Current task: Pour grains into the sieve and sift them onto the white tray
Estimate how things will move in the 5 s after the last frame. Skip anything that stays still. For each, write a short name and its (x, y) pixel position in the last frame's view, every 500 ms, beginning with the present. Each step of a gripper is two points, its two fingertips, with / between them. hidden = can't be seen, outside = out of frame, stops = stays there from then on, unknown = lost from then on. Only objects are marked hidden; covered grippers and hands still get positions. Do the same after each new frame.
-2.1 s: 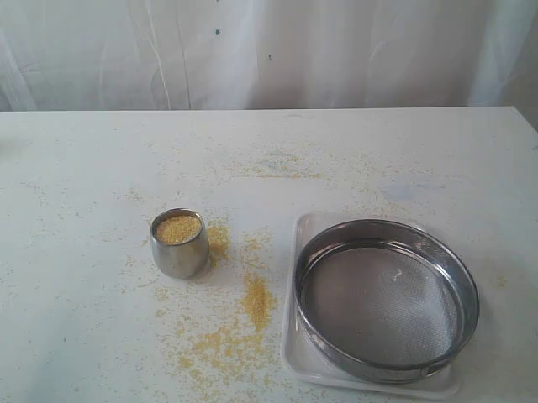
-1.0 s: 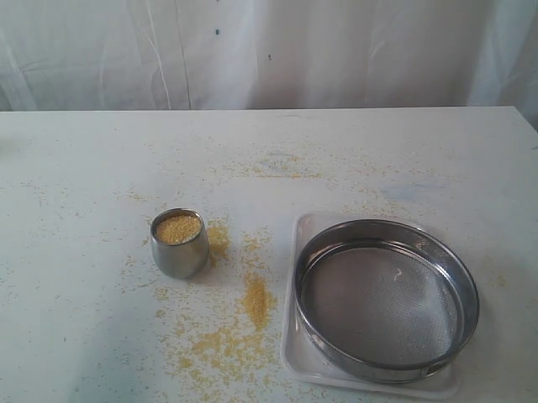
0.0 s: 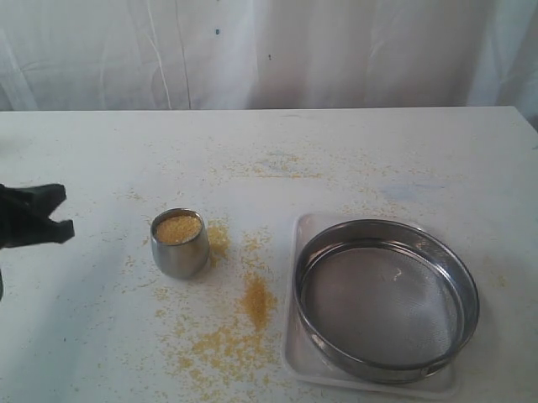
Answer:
small steel cup: (180, 243) (180, 243) (180, 243) (180, 243) (180, 243) (180, 243) (177, 239) (172, 230) (174, 228) (176, 225) (187, 218)
yellow grains: (179, 235) (179, 235) (179, 235) (179, 235) (179, 235) (179, 235) (176, 231) (170, 224) (173, 221) (176, 219) (188, 212)
robot's left gripper: (63, 190)/(65, 190) (117, 248)/(119, 249) (124, 259)/(131, 266) (109, 250)/(148, 278) (108, 242)/(146, 278) (164, 200)/(196, 251) (173, 216)/(203, 265) (180, 208)/(208, 254) (185, 211)/(207, 250) (190, 216)/(209, 257) (186, 197)/(208, 237)

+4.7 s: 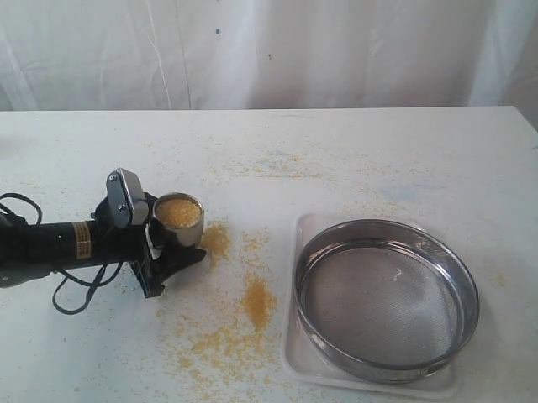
small steel cup: (177, 224) (194, 214) (283, 165) (346, 188) (335, 197) (350, 218) (357, 229) (351, 228) (346, 230) stops
round metal sieve: (386, 301) (386, 301) (386, 301) (386, 301) (386, 301) (386, 301) (386, 301) (386, 301) (380, 297) (368, 290) (368, 290)
white tray: (371, 306) (371, 306) (371, 306) (371, 306) (371, 306) (371, 306) (371, 306) (371, 306) (366, 303) (356, 298) (356, 298)
yellow grains: (177, 218) (195, 208) (283, 159) (349, 181) (340, 192) (361, 225) (373, 252) (374, 273) (369, 295) (357, 304) (353, 306)
robot's left gripper: (187, 211)/(207, 252) (210, 204)/(230, 247) (302, 157)/(330, 204) (345, 177)/(380, 228) (328, 185)/(358, 237) (353, 219)/(358, 285) (369, 187)/(370, 254) (363, 191)/(352, 255) (346, 203)/(317, 258) (366, 202)/(326, 250) (385, 209)/(330, 236)

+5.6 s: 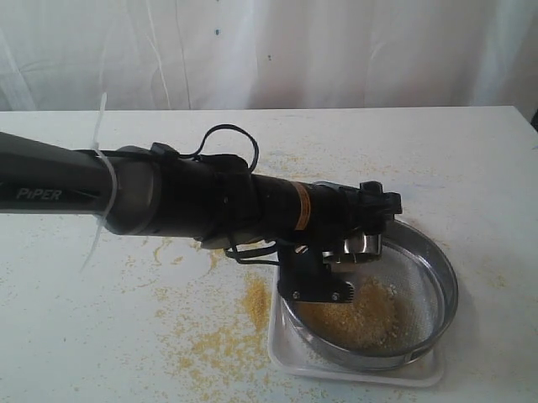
small steel cup: (350, 229) (374, 197) (365, 176) (290, 125) (221, 125) (168, 140) (110, 171) (125, 212) (134, 215) stops
robot's left gripper: (401, 208)/(342, 223) (417, 162)/(360, 192) (407, 100)/(372, 158) (275, 90)/(311, 145) (239, 117)/(281, 160) (199, 120)/(249, 143) (63, 174)/(120, 172) (117, 214)/(158, 242) (134, 207)/(174, 231) (137, 208)/(176, 232) (106, 135)/(166, 155)

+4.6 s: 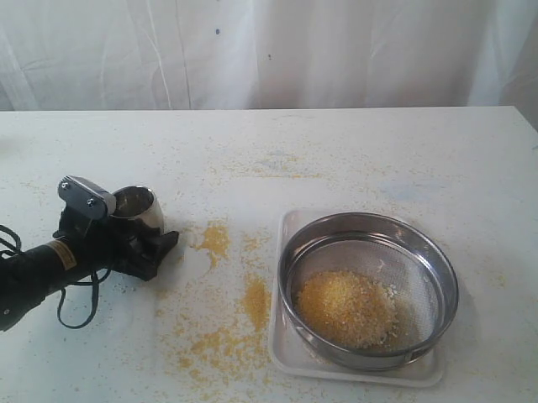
robot's left gripper: (132, 210)/(180, 233) (94, 101)/(158, 122) outside/(10, 60) outside outside outside outside outside outside outside outside

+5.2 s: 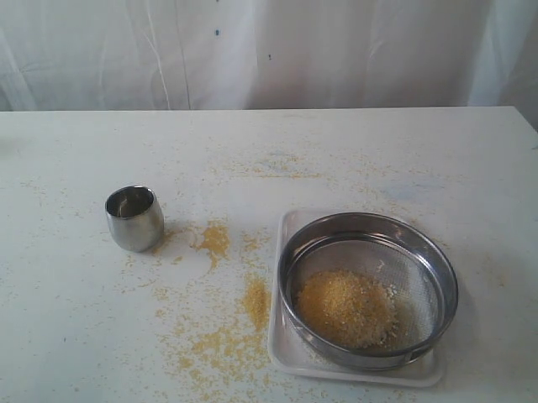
round metal sieve: (368, 290) (368, 290) (368, 290) (368, 290) (368, 290) (368, 290) (368, 290) (368, 290) (368, 290) (368, 282) (368, 274)
robot's right gripper: outside outside outside outside outside outside (492, 225)/(492, 225) (419, 264)/(458, 269) (418, 282)/(459, 286) (437, 280)/(441, 281) (434, 264)/(437, 264)

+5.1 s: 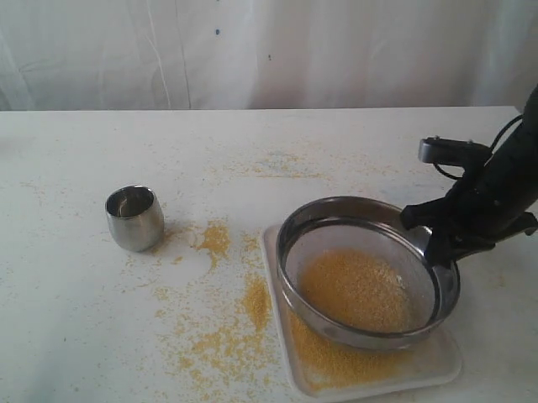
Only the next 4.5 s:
round metal sieve: (368, 273) (362, 252) (356, 254) (355, 253) (353, 247) (352, 254) (347, 252) (339, 248) (335, 252) (331, 259)
robot's right gripper: (430, 259)/(434, 259) (426, 245)/(429, 245) (417, 244)/(420, 245) (416, 253)/(419, 254) (421, 265)/(424, 265) (420, 251)/(423, 251) (415, 239)/(418, 240) (408, 242)/(411, 243) (401, 243)/(404, 244) (391, 223)/(394, 223)

